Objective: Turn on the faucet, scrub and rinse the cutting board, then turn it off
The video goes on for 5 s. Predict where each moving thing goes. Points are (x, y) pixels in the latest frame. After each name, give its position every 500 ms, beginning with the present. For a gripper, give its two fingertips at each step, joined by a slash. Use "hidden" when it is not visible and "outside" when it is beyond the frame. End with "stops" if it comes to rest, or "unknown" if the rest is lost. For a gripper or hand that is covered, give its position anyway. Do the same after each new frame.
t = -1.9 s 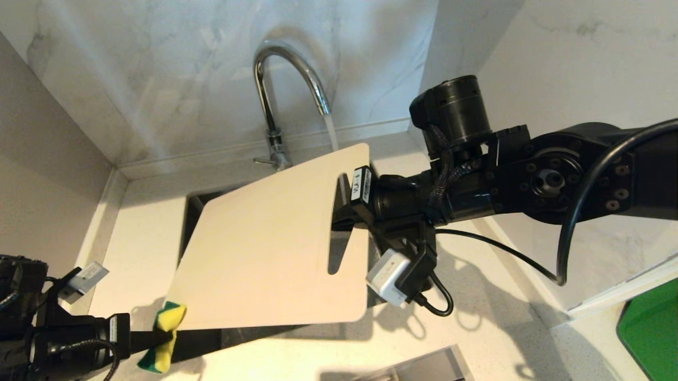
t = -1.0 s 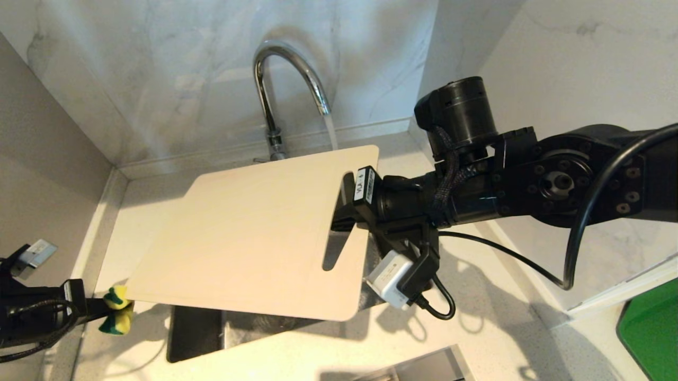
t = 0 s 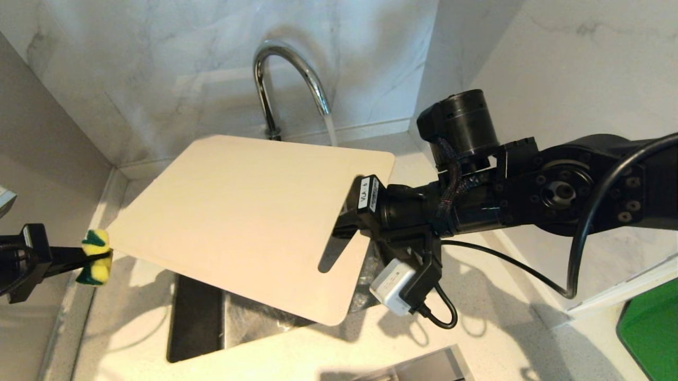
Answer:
beige cutting board: (263, 220) (275, 242) (264, 260) (270, 302) (284, 312) (256, 296) (252, 298) (258, 294) (270, 288) (270, 280) (273, 275)
yellow and green sponge: (95, 257) (95, 262) (118, 235) (174, 195) (231, 173) (263, 157) (271, 163) (269, 176) (256, 187) (227, 202) (204, 218)
robot's left gripper: (102, 258)/(103, 257) (100, 275)/(100, 274) (116, 240)/(116, 239) (180, 199)/(180, 198) (242, 178)/(242, 177) (266, 159)/(266, 157) (274, 170)/(275, 169) (280, 184)/(280, 183) (263, 195)/(264, 194) (226, 207)/(226, 206) (205, 223)/(205, 222)
robot's right gripper: (338, 237)/(333, 233) (338, 237)/(334, 233) (326, 247)/(322, 244) (341, 293)/(336, 290) (356, 279)/(350, 277) (303, 267)/(296, 266) (301, 270)/(294, 269) (305, 259)/(298, 258) (312, 247)/(306, 245) (312, 239)/(305, 237) (313, 226)/(307, 224)

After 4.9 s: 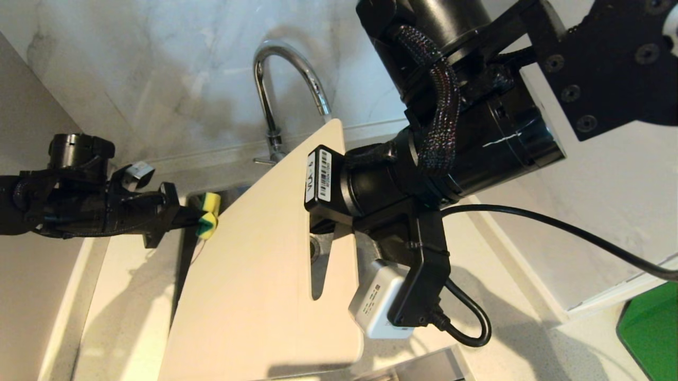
beige cutting board: (272, 275) (274, 275) (286, 269) (306, 247) (339, 215) (399, 172) (466, 135) (488, 138) (511, 140) (509, 156) (508, 177)
yellow and green sponge: (208, 216) (194, 222) (180, 212) (169, 202) (167, 200) (171, 210) (175, 214) (176, 216) (178, 218) (180, 221) (182, 223)
robot's left gripper: (209, 221)/(210, 220) (194, 229)/(194, 228) (180, 221)/(180, 220) (165, 202)/(165, 202) (169, 206)/(170, 205) (172, 215)/(172, 215) (175, 219)/(176, 218) (177, 222)/(178, 221) (179, 223)/(179, 222) (182, 226)/(182, 225) (184, 228)/(184, 228)
robot's right gripper: (313, 227)/(307, 225) (314, 224)/(308, 221) (331, 224)/(324, 222) (354, 211)/(347, 208) (392, 173)/(385, 169) (446, 137)/(440, 131) (518, 102)/(513, 94) (526, 123)/(523, 113) (556, 143)/(553, 133) (578, 143)/(577, 133) (564, 191)/(563, 182)

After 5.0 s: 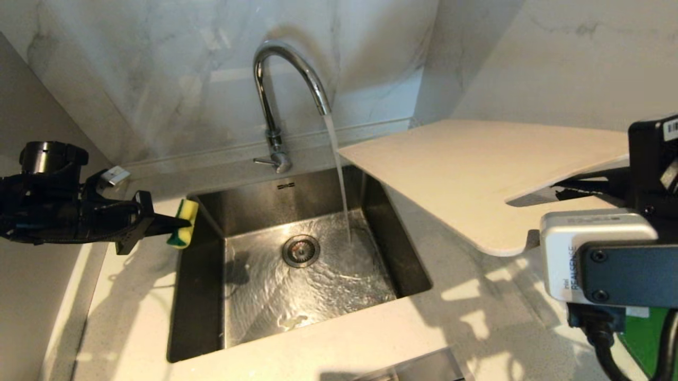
beige cutting board: (508, 177) (515, 230) (513, 277) (505, 304) (491, 320) (474, 324) (455, 327) (448, 332) (446, 333) (440, 330) (431, 326)
yellow and green sponge: (182, 223) (185, 227) (186, 229) (188, 232) (191, 235) (193, 236) (195, 238) (198, 239) (201, 241) stops
robot's left gripper: (184, 228)/(184, 228) (186, 231)/(187, 230) (187, 233)/(188, 232) (189, 236)/(190, 235) (191, 239)/(192, 238) (194, 240)/(194, 239) (195, 241)/(196, 241) (198, 242)/(199, 242) (200, 244)/(201, 243) (203, 246)/(204, 245) (205, 247)/(206, 247)
robot's right gripper: (564, 191)/(563, 182) (566, 250)/(565, 242) (561, 302)/(560, 295) (553, 328)/(551, 320) (551, 372)/(549, 363) outside outside outside outside outside outside

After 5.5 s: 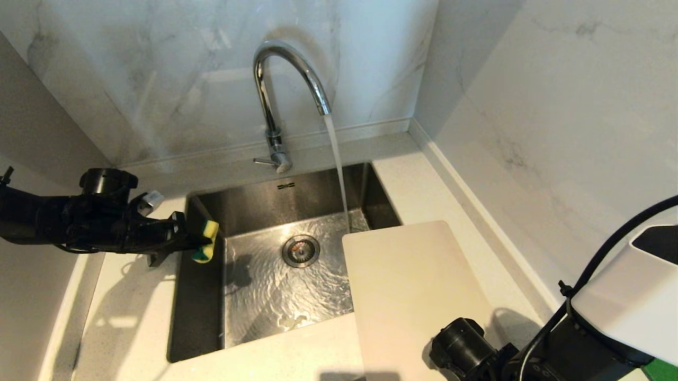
robot's right gripper: outside outside outside outside outside/(446, 366) (427, 301)/(427, 300) (418, 155)/(419, 154) (458, 56)/(459, 55) (489, 49)/(490, 48) (566, 40)/(568, 40) (635, 120)/(636, 119)

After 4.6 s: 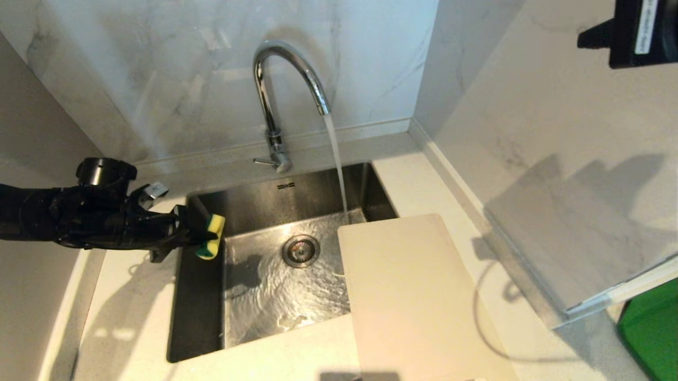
yellow and green sponge: (210, 237) (212, 241) (214, 245) (217, 248) (218, 250) (219, 252) (219, 251) (217, 248) (185, 243) (157, 245) (145, 273)
robot's left gripper: (211, 241)/(212, 240) (213, 244)/(214, 243) (216, 248)/(217, 247) (218, 251)/(219, 251) (220, 254)/(220, 253) (221, 255)/(221, 254) (221, 255)/(221, 255) (219, 249)/(220, 249) (202, 228)/(203, 227) (153, 248)/(154, 248) (143, 279)/(144, 279)
robot's right gripper: (580, 52)/(581, 52) (662, 141)/(663, 141) outside outside outside outside outside stops

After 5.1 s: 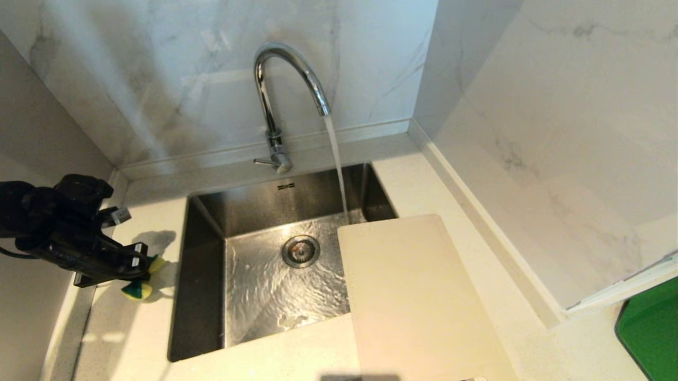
yellow and green sponge: (143, 277) (143, 289) stops
robot's left gripper: (143, 280)/(144, 280) (143, 293)/(144, 293) (126, 294)/(147, 288) (121, 264)/(154, 255) (196, 197)/(196, 197) (234, 159)/(235, 159) (256, 158)/(256, 158) (267, 157)/(267, 156) (273, 157)/(273, 157) (270, 156)/(271, 156) (262, 156)/(263, 155)

